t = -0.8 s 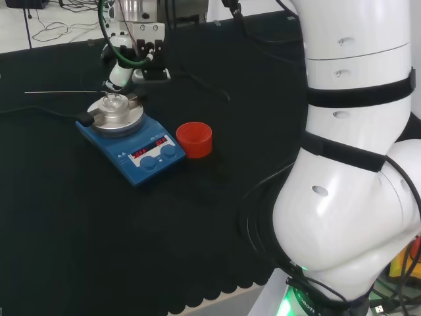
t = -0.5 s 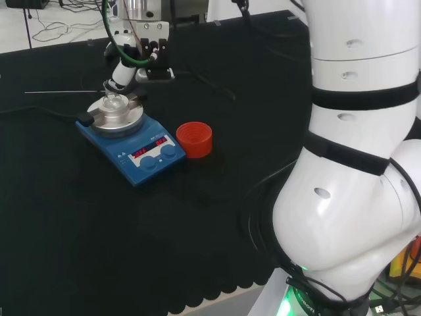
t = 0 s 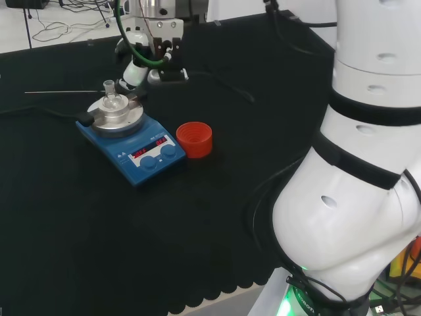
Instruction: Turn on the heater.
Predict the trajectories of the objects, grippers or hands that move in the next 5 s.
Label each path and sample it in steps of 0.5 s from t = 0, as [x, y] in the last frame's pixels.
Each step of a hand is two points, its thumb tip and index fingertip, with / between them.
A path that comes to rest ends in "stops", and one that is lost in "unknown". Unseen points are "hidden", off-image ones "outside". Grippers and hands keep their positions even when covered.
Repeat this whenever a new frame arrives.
white and black robot hand: [120, 89]/[118, 68] [133, 103]/[131, 86] [145, 114]/[141, 97] [157, 123]/[149, 110] [157, 135]/[146, 115] [156, 149]/[144, 128] [155, 159]/[143, 140] [156, 167]/[143, 148] [158, 170]/[145, 152] [161, 173]/[147, 156] [161, 174]/[148, 158]

